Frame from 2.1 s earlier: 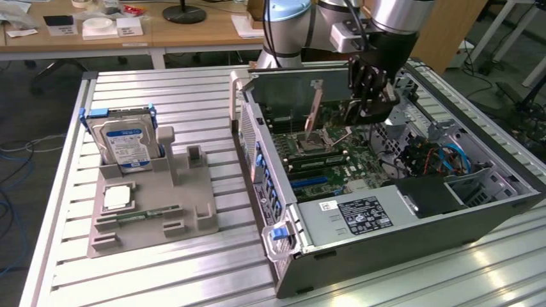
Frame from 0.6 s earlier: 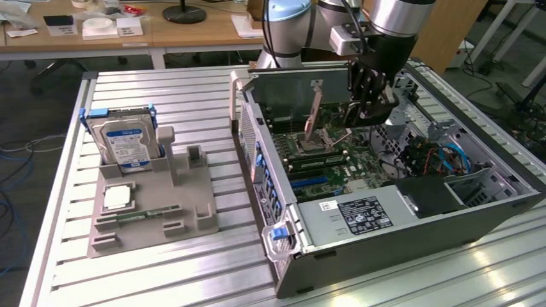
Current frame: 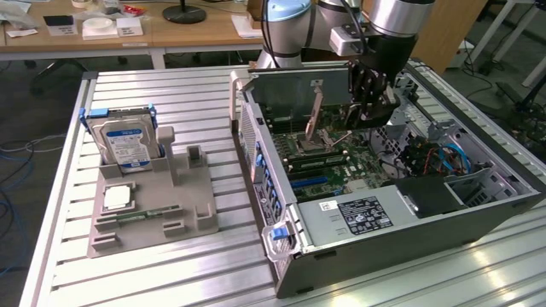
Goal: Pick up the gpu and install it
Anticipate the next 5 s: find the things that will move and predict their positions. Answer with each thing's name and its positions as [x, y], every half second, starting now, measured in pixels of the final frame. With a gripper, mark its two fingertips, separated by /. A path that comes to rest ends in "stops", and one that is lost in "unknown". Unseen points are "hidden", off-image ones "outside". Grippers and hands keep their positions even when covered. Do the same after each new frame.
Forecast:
graphics card with metal bracket: [340, 119] [339, 120] [338, 121] [337, 122] [336, 123] [335, 124] [334, 124] [333, 125] [326, 134] [322, 139] [319, 143]
gripper: [354, 120]/[358, 127] [352, 119]/[356, 126] [351, 121]/[355, 128] [351, 122]/[355, 129] [351, 122]/[355, 129] [350, 122]/[354, 129] [349, 123]/[352, 130] [347, 124]/[351, 131] [339, 130]/[342, 137] [335, 139]/[339, 147] [334, 141]/[337, 149]

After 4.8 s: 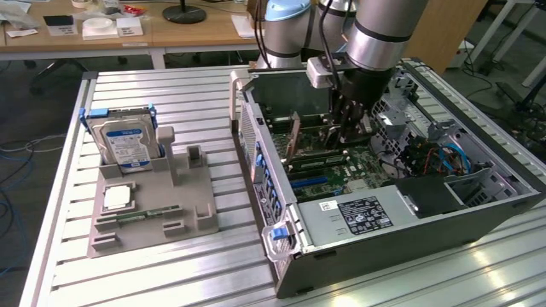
graphics card with metal bracket: [320, 142] [317, 144] [316, 147] [316, 148] [314, 151] [312, 153] [311, 155] [311, 157] [309, 159] [307, 162] [305, 164]
gripper: [334, 141]/[338, 148] [332, 142]/[336, 150] [330, 144]/[333, 151] [330, 147]/[333, 155] [329, 150]/[332, 157] [326, 151]/[330, 159] [324, 154]/[328, 161] [323, 156]/[327, 164] [322, 158]/[325, 166] [319, 161]/[323, 169] [317, 164]/[321, 172]

